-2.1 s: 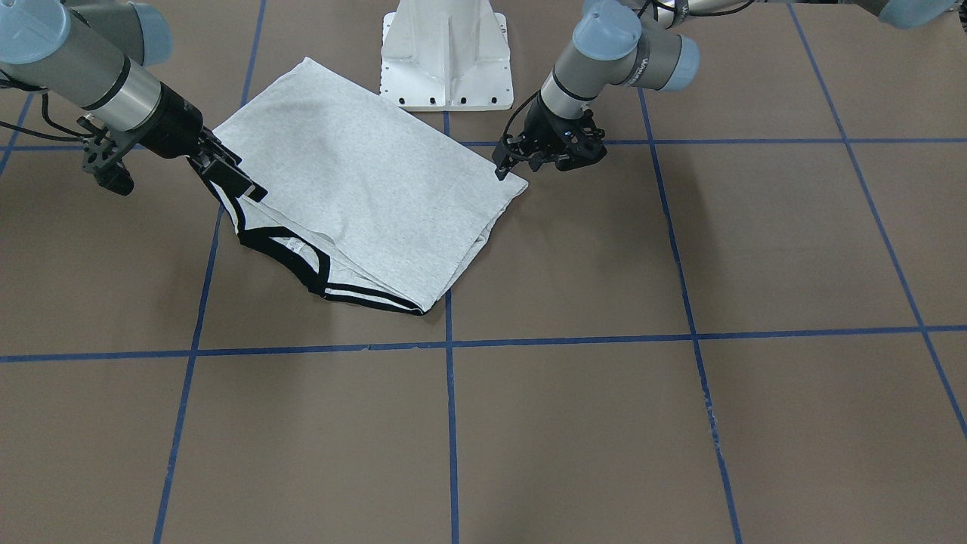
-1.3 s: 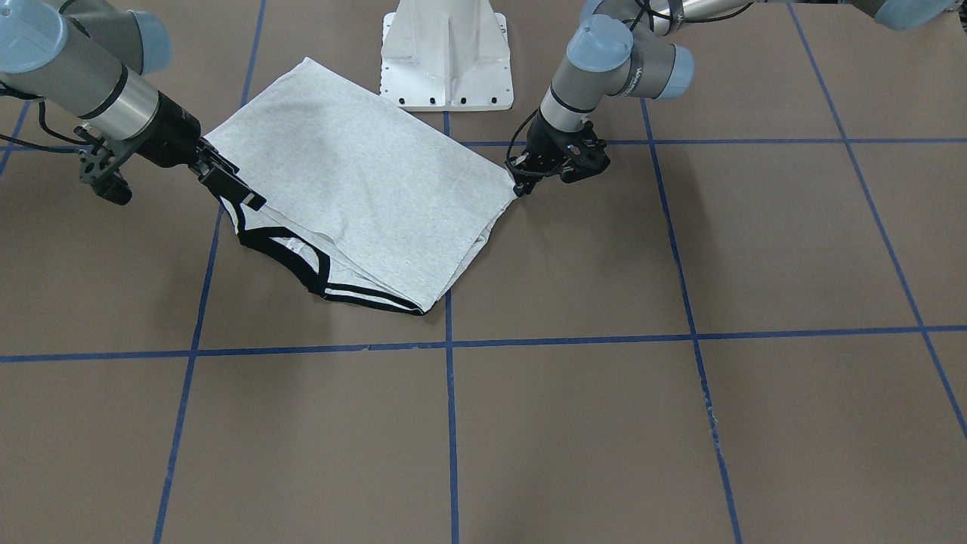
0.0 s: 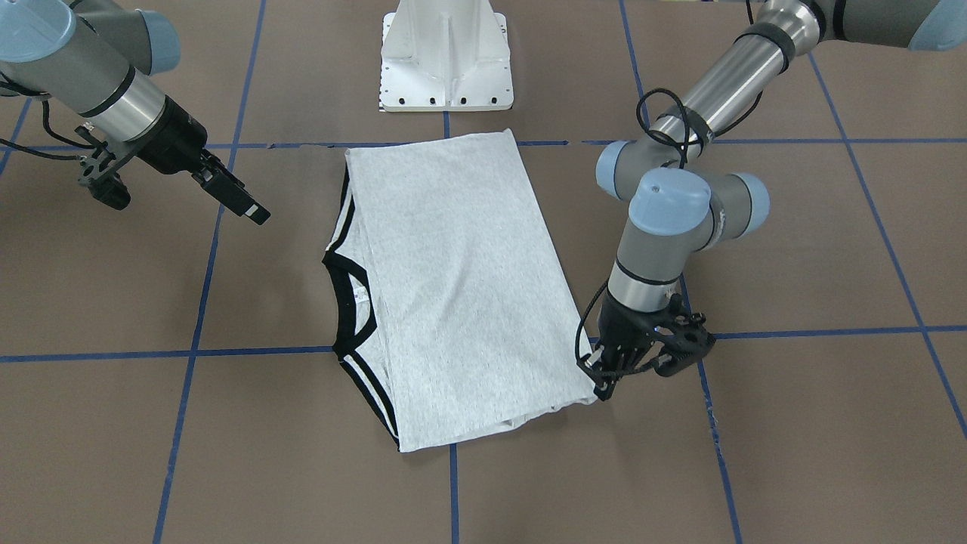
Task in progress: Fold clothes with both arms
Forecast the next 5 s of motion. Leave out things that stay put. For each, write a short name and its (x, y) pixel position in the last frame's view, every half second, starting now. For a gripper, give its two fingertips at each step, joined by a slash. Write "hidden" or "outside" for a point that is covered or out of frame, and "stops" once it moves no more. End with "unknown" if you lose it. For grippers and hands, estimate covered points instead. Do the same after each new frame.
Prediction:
gray shirt with black trim: (452, 292) (472, 313) stops
robot's left gripper: (601, 396)/(600, 397) (608, 443)/(592, 452) (615, 370)/(585, 380) (623, 358)/(594, 368) (626, 357)/(597, 366) (627, 356)/(598, 366) (632, 353)/(603, 362) (634, 350)/(605, 359) (638, 350)/(610, 359) stops
robot's right gripper: (266, 220)/(242, 193) (298, 227)/(272, 205) (379, 206)/(346, 184) (416, 179)/(380, 161) (415, 183)/(380, 165) (411, 185)/(382, 168) (408, 184)/(387, 172) (399, 180)/(394, 177) (401, 181)/(392, 176) stops

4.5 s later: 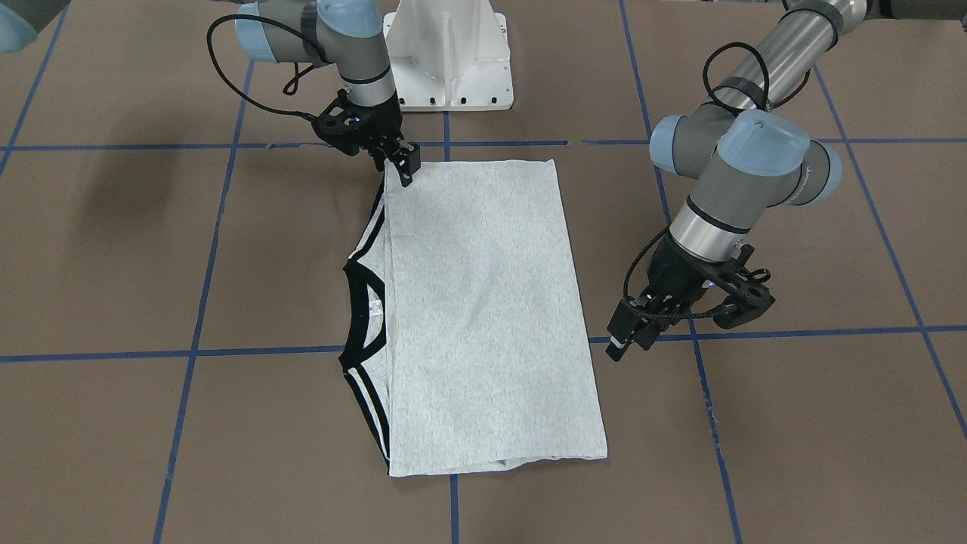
gray shirt with black trim: (474, 316) (474, 316) (474, 316) (474, 316) (474, 315) (473, 314) (471, 313) (468, 308) (462, 293) (455, 279) (453, 275)
robot's left gripper: (640, 349)/(612, 359) (641, 348)/(614, 358) (642, 348)/(614, 357) (642, 347)/(614, 357) (642, 347)/(614, 357) (642, 347)/(614, 357) (638, 344)/(611, 354) (602, 279)/(578, 286) (572, 194)/(551, 200) (547, 154)/(527, 163) (539, 141)/(520, 151)
robot's right gripper: (407, 185)/(384, 171) (406, 186)/(385, 174) (408, 186)/(387, 173) (408, 186)/(386, 174) (408, 185)/(388, 174) (399, 181)/(396, 180) (398, 179)/(395, 178) (392, 167)/(390, 165) (387, 141)/(385, 140) stops

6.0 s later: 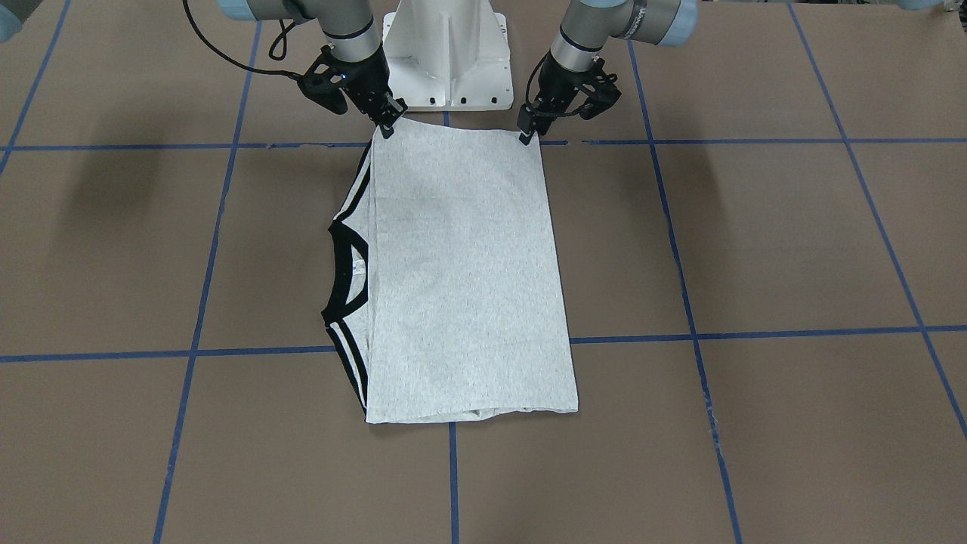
gray shirt with black trim: (453, 275) (453, 272) (453, 267) (446, 245) (442, 247) (443, 273) (445, 286) (445, 290) stops
robot's left gripper: (539, 136)/(522, 145) (529, 139)/(527, 140) (521, 117)/(521, 118) (510, 78)/(510, 78) (518, 103)/(518, 103) (534, 185)/(533, 185) (550, 245)/(549, 245) (568, 310)/(565, 310) (620, 376)/(588, 384) (663, 346)/(628, 344) (834, 300)/(793, 286)
robot's right gripper: (388, 137)/(386, 135) (389, 136)/(386, 135) (386, 131)/(384, 130) (372, 94)/(370, 92) (364, 130)/(361, 128) (366, 212)/(363, 210) (382, 269)/(380, 267) (384, 318)/(379, 314) (327, 399)/(283, 373) (198, 408)/(146, 386) outside

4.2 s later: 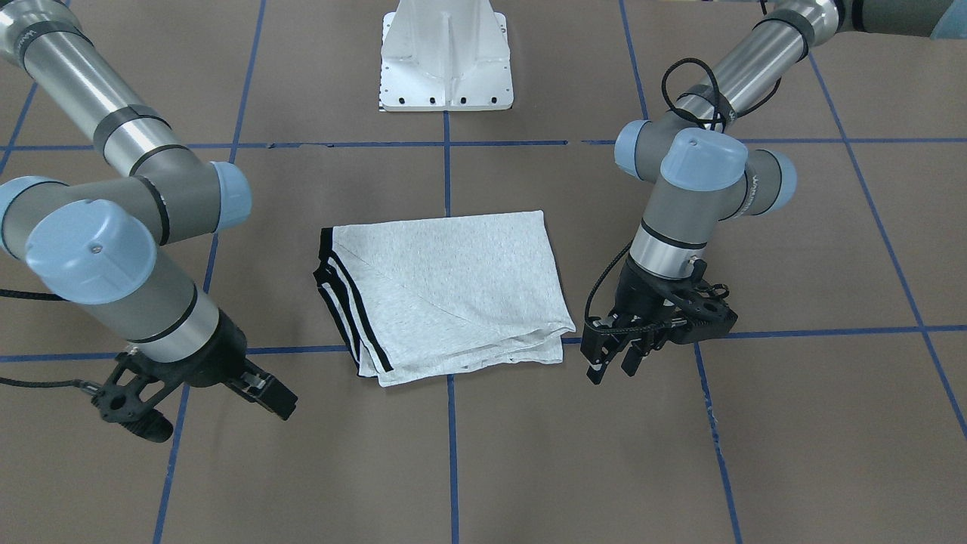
robot's left gripper: (627, 374)/(595, 381) (727, 322)/(690, 314) (900, 284)/(858, 269) outside outside outside outside outside outside outside outside
robot's right gripper: (287, 412)/(238, 384) (105, 393)/(49, 379) outside outside outside outside outside outside outside outside outside

